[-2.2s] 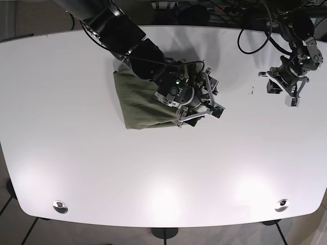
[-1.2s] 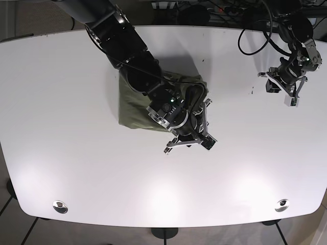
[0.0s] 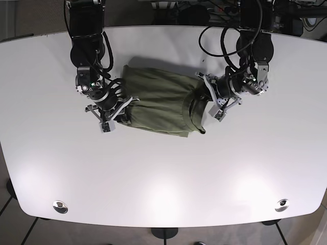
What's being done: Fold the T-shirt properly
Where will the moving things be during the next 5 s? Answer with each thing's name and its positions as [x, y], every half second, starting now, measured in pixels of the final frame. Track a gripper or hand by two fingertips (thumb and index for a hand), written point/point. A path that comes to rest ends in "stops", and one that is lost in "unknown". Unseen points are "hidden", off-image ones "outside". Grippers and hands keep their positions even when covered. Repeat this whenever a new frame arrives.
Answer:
olive green T-shirt: [163, 101] [176, 110] [204, 109] [202, 111] [278, 95] [323, 86] [324, 87] [324, 87] [324, 87] [313, 163] hidden
dusty pink T-shirt: hidden hidden hidden hidden hidden hidden [186, 173] [184, 167] [184, 167] [181, 146] [176, 130]
human hand: outside outside outside outside outside outside outside [303, 227]/[310, 224] [321, 149]/[326, 156] [318, 191]/[325, 190] outside
robot's left gripper: [204, 103]/[201, 101] [217, 133]/[214, 131] [231, 162]/[218, 156] [213, 123]/[200, 118] [316, 102]/[305, 99] outside/[324, 108] [280, 117]/[265, 110] [276, 118]/[260, 113] [271, 112]/[256, 107] [272, 112]/[257, 106] [270, 108]/[255, 102]
robot's right gripper: [124, 121]/[121, 122] [138, 107]/[135, 108] [187, 90]/[184, 92] [147, 113]/[143, 114] [147, 115]/[143, 116] [147, 108]/[143, 110] [147, 96]/[143, 98] [162, 127]/[149, 134] [159, 162]/[142, 167] [169, 146]/[166, 147] [140, 85]/[137, 86]

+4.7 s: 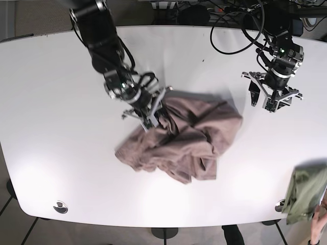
dusty pink T-shirt: [180, 138] [173, 125] [166, 112] [159, 105] [159, 114] [166, 163] [179, 197] [179, 189] [178, 190] stops
robot's left gripper: [272, 112]/[257, 106] [280, 105]/[266, 101] [300, 102]/[286, 99] [296, 102]/[282, 99] [266, 113]/[251, 107] [241, 90]/[235, 87] [218, 101]/[203, 91] [204, 110]/[184, 97] [180, 125]/[158, 119] [192, 132]/[170, 127] [180, 141]/[160, 134]
robot's right gripper: [163, 115]/[160, 117] [138, 82]/[135, 84] [187, 101]/[163, 121] [180, 108]/[173, 114] [189, 155]/[187, 157] outside outside outside outside stops

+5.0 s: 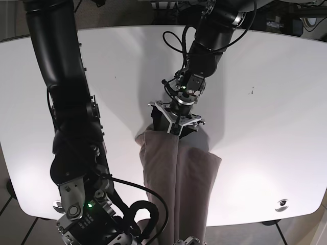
dusty pink T-shirt: [178, 191] [180, 191] [189, 189] [220, 214] [184, 145] [177, 121] [179, 112] [181, 109] [181, 109] [184, 106] [181, 139]
robot's left gripper: [180, 141]/[160, 134] [179, 135]/[179, 135] [275, 174]/[274, 174] outside [296, 119]/[295, 118] [298, 85]/[297, 85] [298, 81]/[298, 81] [299, 81]/[298, 81] [297, 80]/[297, 80] [303, 80]/[302, 80] [291, 178]/[291, 178]
robot's right gripper: outside outside outside outside [92, 130]/[90, 130] [92, 88]/[91, 87] [73, 83]/[59, 74] [117, 89]/[97, 93] [102, 96]/[101, 96] [84, 85]/[83, 85] [89, 169]/[88, 169]

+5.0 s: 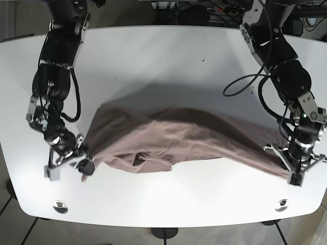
dusty pink T-shirt: [181, 139] [196, 214] [179, 153] [176, 116] [175, 118] [176, 115] [176, 115] [177, 114] stops
robot's left gripper: [291, 178]/[291, 178] outside [312, 138]/[311, 138] [302, 80]/[302, 80] [298, 101]/[297, 101] [298, 103]/[297, 103] [298, 103]/[297, 103] [304, 104]/[303, 104] [312, 108]/[312, 108] [297, 125]/[297, 125] [306, 119]/[296, 118]
robot's right gripper: [89, 169]/[88, 169] outside [75, 135]/[74, 135] [75, 86]/[74, 85] [72, 99]/[72, 98] [85, 80]/[73, 72] [103, 62]/[93, 55] [98, 56]/[97, 56] [83, 73]/[82, 72] [94, 83]/[87, 80] [121, 61]/[109, 58]

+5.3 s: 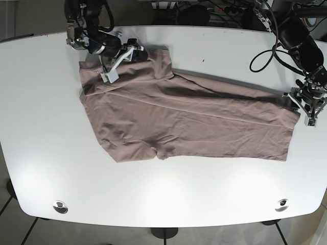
dusty pink T-shirt: [179, 112] [179, 112] [179, 113] [180, 114] [178, 112] [180, 107] [176, 101] [174, 99] [183, 95] [189, 92] [186, 80]
robot's left gripper: [306, 115]/[296, 113] [306, 113]/[296, 112] [306, 110]/[296, 109] [313, 115]/[303, 115] [307, 109]/[293, 110] [303, 95]/[303, 95] [306, 55]/[306, 55] [305, 87]/[291, 87] [297, 79]/[296, 79] [299, 64]/[298, 64] [304, 54]/[302, 54]
robot's right gripper: [144, 59]/[139, 59] [141, 63]/[140, 64] [117, 92]/[110, 91] [84, 80]/[71, 76] [85, 74]/[83, 73] [77, 79]/[76, 79] [77, 61]/[72, 61] [83, 68]/[68, 69] [76, 69]/[75, 69] [92, 60]/[83, 61] [79, 54]/[77, 54]

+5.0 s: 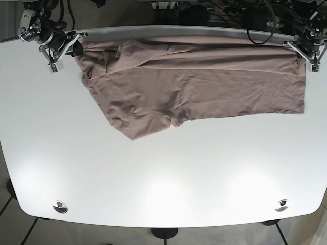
dusty pink T-shirt: [186, 80] [189, 73] [189, 73] [189, 73] [189, 73] [189, 73] [189, 73] [189, 73] [189, 75] [189, 71] [187, 61]
robot's left gripper: [304, 54]/[302, 54] [305, 52]/[301, 52] [303, 52]/[299, 52] [303, 53]/[300, 52] [303, 53]/[300, 52] [299, 55]/[295, 54] outside/[314, 77] [314, 106]/[298, 108] [298, 109]/[297, 109] [313, 104]/[312, 104] [310, 76]/[310, 76]
robot's right gripper: [79, 54]/[77, 54] [98, 58]/[84, 62] [136, 42]/[129, 46] [132, 71]/[131, 72] [117, 75]/[101, 82] [102, 90]/[87, 94] [120, 114]/[106, 117] [121, 116]/[119, 117] [119, 117]/[118, 118] [104, 113]/[102, 114] [95, 74]/[94, 74]

